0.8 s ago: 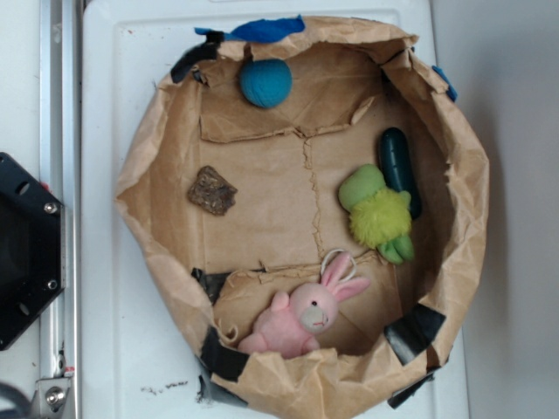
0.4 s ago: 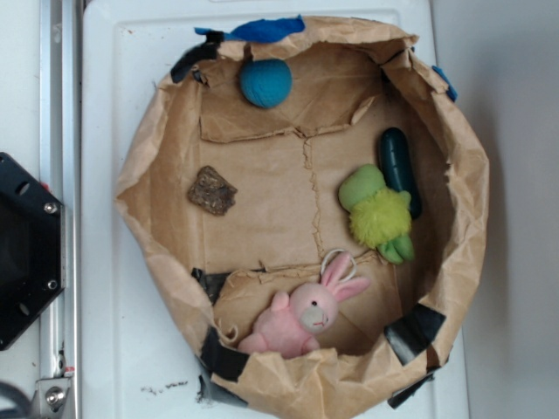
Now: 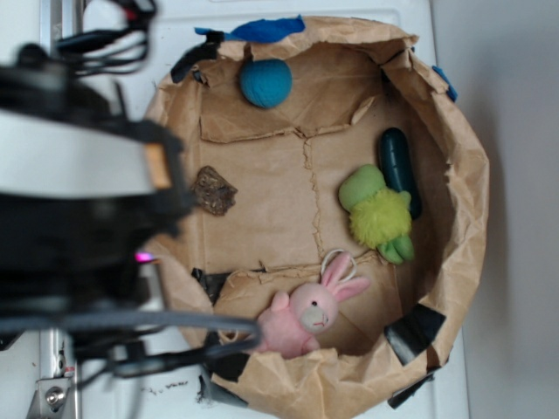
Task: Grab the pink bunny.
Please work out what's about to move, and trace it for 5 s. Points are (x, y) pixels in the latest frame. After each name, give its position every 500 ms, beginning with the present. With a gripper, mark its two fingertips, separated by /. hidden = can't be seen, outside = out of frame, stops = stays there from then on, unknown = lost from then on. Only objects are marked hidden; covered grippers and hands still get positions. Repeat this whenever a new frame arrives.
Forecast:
pink plush bunny: (299, 318) (299, 318) (299, 318) (299, 318) (299, 318) (299, 318) (299, 318) hidden hidden hidden (313, 279)
black robot gripper: (144, 179)/(144, 262) (218, 180)/(214, 267) (214, 188)/(214, 271) (239, 188)/(242, 266) (264, 190)/(273, 264) (284, 201)/(299, 271) (284, 248)/(307, 314) (290, 273)/(316, 335) (299, 281)/(321, 335) (312, 287)/(330, 329) (314, 255)/(330, 292)

